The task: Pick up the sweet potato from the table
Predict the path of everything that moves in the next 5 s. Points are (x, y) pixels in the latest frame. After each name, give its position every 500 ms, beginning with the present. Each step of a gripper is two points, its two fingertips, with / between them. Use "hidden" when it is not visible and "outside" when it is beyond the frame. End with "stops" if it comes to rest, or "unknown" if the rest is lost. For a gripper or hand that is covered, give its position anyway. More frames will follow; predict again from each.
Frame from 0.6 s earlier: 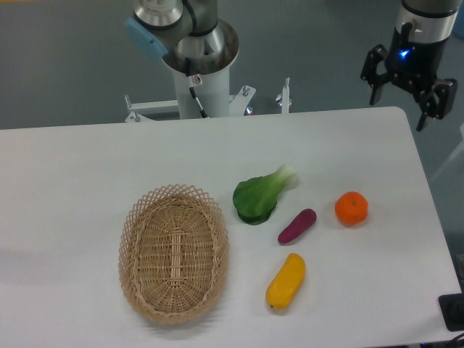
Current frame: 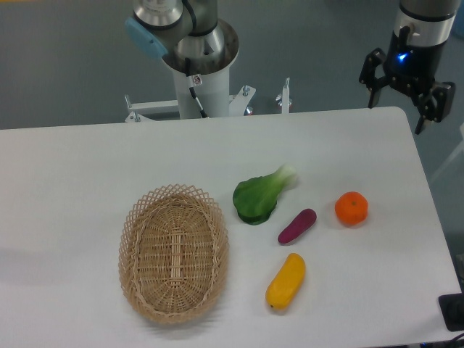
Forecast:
purple sweet potato: (297, 226) (297, 226) (297, 226) (297, 226) (297, 226) (297, 226) (298, 226) (299, 226) (300, 225) (306, 202) (312, 176)
gripper: (417, 130)/(374, 107) (400, 136)/(356, 114) (352, 183)/(312, 160) (330, 212)/(298, 188) (325, 221)/(295, 198) (319, 224)/(289, 202) (316, 231)/(290, 211) (308, 227)/(297, 219) (312, 224)/(302, 217) (320, 197)/(309, 190) (329, 168)/(315, 160)

